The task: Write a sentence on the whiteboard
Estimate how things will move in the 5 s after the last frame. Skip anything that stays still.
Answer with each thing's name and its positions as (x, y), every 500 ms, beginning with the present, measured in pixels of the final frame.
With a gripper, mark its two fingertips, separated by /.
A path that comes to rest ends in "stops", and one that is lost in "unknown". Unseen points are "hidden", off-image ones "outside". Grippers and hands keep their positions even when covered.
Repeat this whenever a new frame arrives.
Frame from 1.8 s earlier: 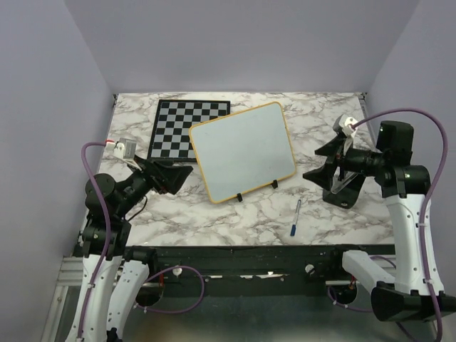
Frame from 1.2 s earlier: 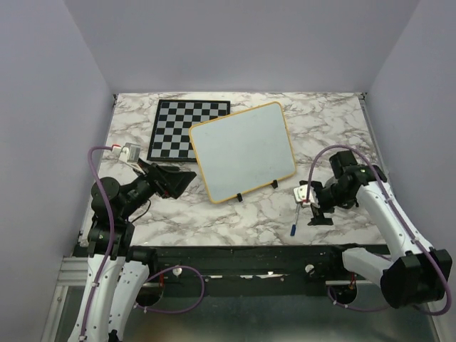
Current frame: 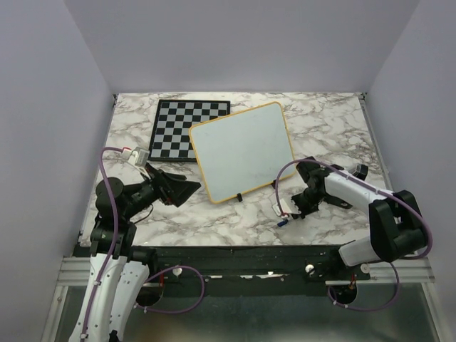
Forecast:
white marker pen: (296, 216) (295, 213) (293, 208) (293, 207) (292, 204) (287, 193) (273, 166) (274, 150) (282, 151) stops
blue marker cap: (282, 223) (280, 219) (276, 210) (276, 209) (274, 207) (268, 200) (255, 182) (256, 170) (266, 170) stops
robot's left gripper: (189, 177)/(200, 182) (213, 195)/(222, 203) (251, 211)/(262, 216) (275, 210)/(283, 213) (278, 213)/(278, 213) (271, 204)/(271, 204) (259, 181)/(259, 181) (261, 173)/(261, 173) (272, 171)/(272, 171) stops
robot's right gripper: (300, 216)/(298, 213) (298, 216)/(297, 215) (293, 206)/(293, 205) (290, 205)/(290, 204) (290, 207)/(290, 205) (290, 194)/(293, 167) (287, 178)/(289, 155) (283, 176)/(278, 160) (277, 159)/(274, 146) (274, 158)/(271, 150) (273, 157)/(271, 152)

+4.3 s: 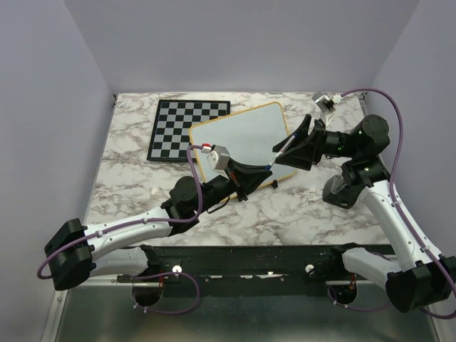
white marker pen: (282, 151) (283, 150) (284, 149) (285, 149) (285, 148) (286, 147) (289, 145) (301, 143) (313, 142) (325, 142) (325, 143)
robot's left gripper: (272, 171)/(272, 171) (272, 169)/(272, 169) (273, 170)/(273, 170) (274, 169)/(274, 169) (274, 169)/(274, 169) (274, 169)/(274, 169) (269, 172)/(269, 172) (251, 197)/(251, 197) (280, 214)/(280, 214) (290, 217)/(290, 217) (286, 212)/(292, 215)
robot's right gripper: (276, 158)/(273, 148) (273, 157)/(271, 151) (272, 158)/(270, 153) (270, 157)/(269, 154) (270, 158)/(269, 153) (270, 156)/(269, 152) (274, 141)/(274, 140) (288, 118)/(288, 117) (304, 137)/(305, 136) (315, 136)/(317, 135) (315, 138)/(317, 137)

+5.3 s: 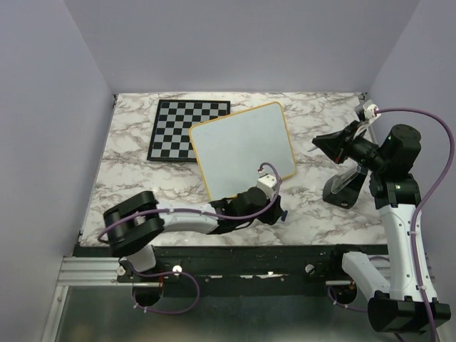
white marker pen: (325, 143) (317, 154) (313, 163) (310, 169) (309, 172) stops
robot's left gripper: (277, 208)/(284, 212) (220, 179)/(239, 188) (190, 171)/(210, 173) (178, 164)/(197, 163) (173, 163)/(190, 161) (175, 160)/(191, 159) (176, 158)/(191, 157) (178, 158)/(192, 157) (179, 157)/(193, 156) stops
robot's right gripper: (315, 138)/(317, 137) (306, 149)/(307, 147) (301, 158)/(302, 157) (299, 167)/(299, 165) (298, 169)/(298, 167) stops

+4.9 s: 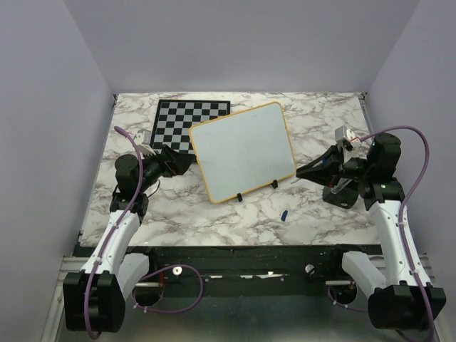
white marker pen: (309, 175) (309, 175) (309, 175) (309, 175) (309, 175) (309, 175) (309, 175) (309, 175) (321, 150) (322, 139) (306, 134)
yellow-framed whiteboard: (244, 151) (244, 151) (244, 151) (244, 151) (244, 151) (244, 151) (244, 149) (245, 138) (260, 130) (284, 150) (291, 149)
robot's left gripper: (181, 155)/(194, 155) (184, 154)/(196, 154) (191, 149)/(200, 148) (199, 140)/(204, 140) (205, 148)/(209, 148) (212, 152)/(213, 151) (214, 148)/(214, 148) (213, 138)/(213, 138) (218, 130)/(218, 130) (251, 153)/(251, 153) (256, 156)/(256, 156)
robot's right gripper: (297, 172)/(297, 170) (297, 172)/(297, 170) (297, 173)/(297, 171) (297, 173)/(297, 171) (297, 173)/(297, 171) (297, 173)/(297, 171) (297, 173)/(297, 171) (297, 173)/(297, 171) (308, 148)/(308, 145) (307, 137)/(308, 134) (293, 145)/(294, 142)

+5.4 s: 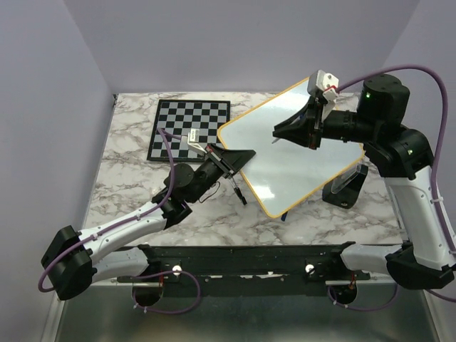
white marker pen: (289, 130) (283, 109) (283, 112) (282, 111) (281, 110) (281, 111) (281, 113) (280, 116) (280, 116) (274, 118) (269, 118)
robot's right gripper: (273, 131)/(274, 129) (267, 107)/(268, 104) (266, 112)/(268, 110) (265, 111)/(266, 108) (265, 110)/(266, 108) (265, 111)/(266, 108) (264, 112)/(265, 110) (264, 117)/(265, 114) (265, 115)/(266, 112) (258, 121)/(259, 118) (251, 121)/(251, 119)

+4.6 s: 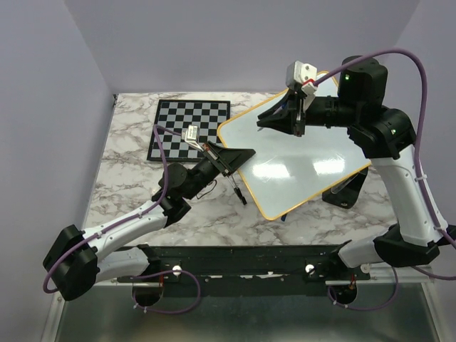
white marker pen: (273, 119) (269, 118) (267, 120) (267, 121) (266, 123) (268, 129) (270, 128) (269, 123) (268, 126) (270, 132) (274, 143)
robot's right gripper: (257, 121)/(258, 118) (251, 121)/(252, 118) (252, 123)/(253, 120) (250, 124)/(251, 122) (250, 126)/(250, 124) (252, 131)/(253, 129) (256, 133)/(256, 130) (254, 122)/(255, 119) (255, 129)/(255, 126) (254, 133)/(255, 130) (259, 145)/(260, 142)

